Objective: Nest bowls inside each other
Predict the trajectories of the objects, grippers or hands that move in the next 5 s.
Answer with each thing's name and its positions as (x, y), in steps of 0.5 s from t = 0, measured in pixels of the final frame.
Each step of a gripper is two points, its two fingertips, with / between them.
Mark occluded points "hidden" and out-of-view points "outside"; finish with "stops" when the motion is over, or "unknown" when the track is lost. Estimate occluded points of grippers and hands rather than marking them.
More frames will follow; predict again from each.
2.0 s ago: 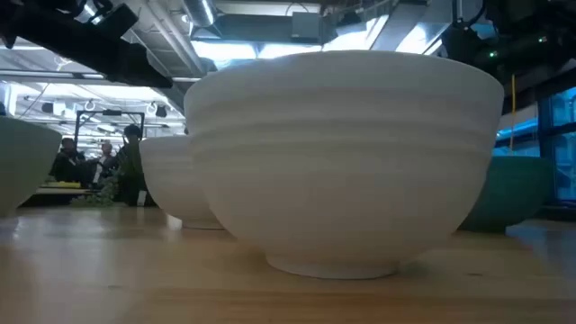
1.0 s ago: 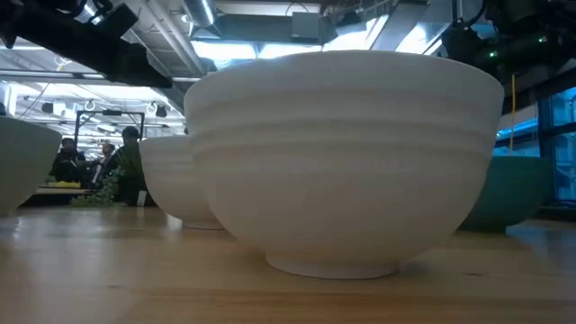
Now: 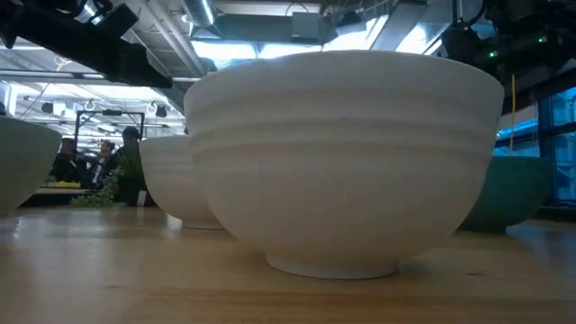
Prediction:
robot's right gripper: (404, 81)/(406, 85) (403, 75)/(405, 79) (404, 67)/(404, 71) (374, 91)/(374, 96) (362, 111)/(363, 116) (386, 96)/(386, 103) (451, 107)/(450, 112) (471, 157)/(471, 161) (471, 159)/(471, 163) (472, 161)/(473, 164) (475, 161)/(476, 165)

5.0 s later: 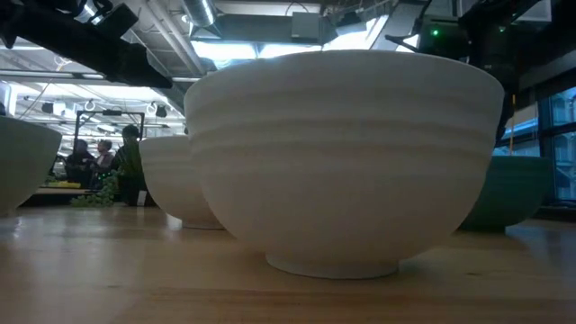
robot's left gripper: (165, 85)/(172, 87) (165, 85)/(172, 87) (165, 85)/(172, 87) (165, 85)/(172, 87) (165, 86)/(172, 86) (165, 86)/(172, 86) (165, 86)/(172, 87) (165, 86)/(172, 86) (165, 86)/(172, 86) (174, 90)/(179, 88) (208, 98)/(208, 98)
robot's right gripper: (475, 161)/(476, 165) (476, 188)/(476, 190) (458, 183)/(458, 183) (384, 120)/(384, 120) (388, 125)/(388, 125) (391, 171)/(391, 171) (384, 163)/(387, 165) (368, 136)/(374, 141) (309, 99)/(315, 108) (297, 103)/(304, 112) (317, 97)/(322, 106)

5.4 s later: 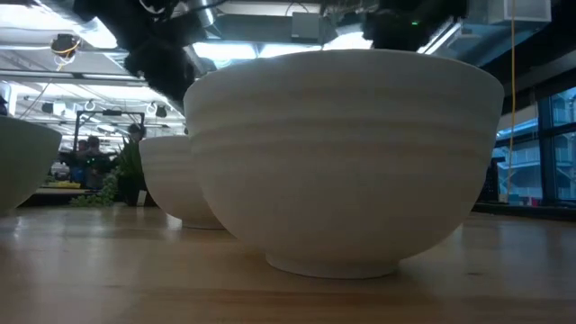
robot's left gripper: (205, 114)/(201, 114) (200, 156)/(192, 160) (199, 175)/(193, 180) (200, 177)/(200, 177) (265, 104)/(265, 104) (332, 84)/(332, 84) (361, 123)/(361, 123) (361, 141)/(360, 141) (359, 142)/(358, 141) (370, 121)/(368, 116) (360, 45)/(349, 29)
robot's right gripper: (359, 78)/(363, 88) (381, 76)/(385, 88) (379, 74)/(383, 86) (383, 73)/(388, 84) (412, 56)/(417, 67) (423, 61)/(429, 72) (426, 64)/(431, 75) (426, 65)/(432, 75) (428, 67)/(433, 76) (433, 72)/(438, 82) (435, 73)/(440, 83)

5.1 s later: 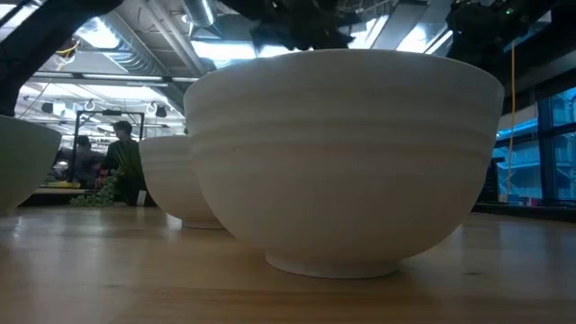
white ribbed bowl: (206, 182) (206, 182) (206, 182) (206, 182) (206, 182) (206, 182) (206, 182) (189, 181) (208, 165) (263, 126) hidden
robot's left gripper: (350, 32)/(337, 16) (293, 43)/(280, 21) (256, 75)/(245, 56) (219, 125)/(214, 113) (211, 127)/(203, 114) (209, 137)/(204, 129) (203, 166)/(197, 160) (201, 174)/(198, 171) (211, 172)/(211, 171) (279, 93)/(279, 93) (316, 84)/(316, 84)
robot's right gripper: (435, 72)/(440, 81) (437, 69)/(443, 79) (435, 66)/(441, 77) (416, 70)/(422, 80) (407, 73)/(413, 83) (407, 73)/(413, 83) (407, 73)/(413, 83) (408, 73)/(413, 83) (408, 73)/(413, 84) (409, 75)/(414, 85) (412, 78)/(417, 87)

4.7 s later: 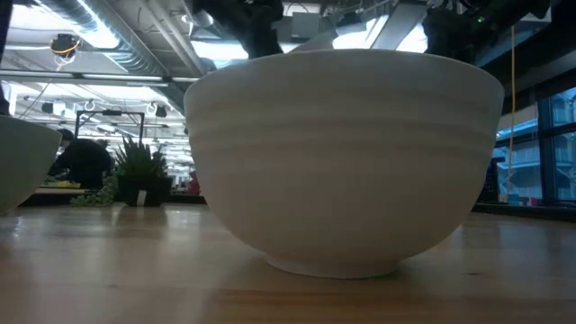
robot's left gripper: (292, 68)/(292, 68) (329, 96)/(329, 96) (345, 119)/(345, 119) (354, 126)/(354, 126) (351, 137)/(351, 137) (348, 143)/(349, 142) (349, 144)/(351, 141) (353, 99)/(356, 93) (333, 23)/(326, 8) outside (289, 25)/(285, 10)
robot's right gripper: (409, 75)/(414, 85) (415, 78)/(420, 88) (423, 68)/(427, 78) (425, 66)/(429, 76) (425, 66)/(429, 77) (427, 69)/(431, 79) (427, 69)/(431, 79) (430, 64)/(433, 74) (467, 47)/(470, 61) (472, 42)/(475, 57) (474, 44)/(477, 59)

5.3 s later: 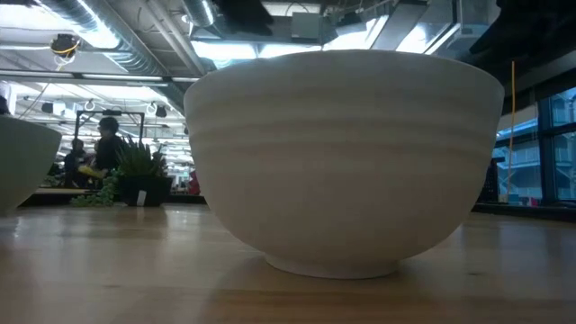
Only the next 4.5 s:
robot's left gripper: (270, 34)/(271, 22) (217, 45)/(218, 32) (201, 65)/(201, 48) stops
robot's right gripper: (474, 45)/(477, 59) (466, 49)/(469, 64) (447, 64)/(446, 82) (484, 69)/(476, 94) (520, 23)/(507, 49) outside outside outside/(567, 121) outside outside

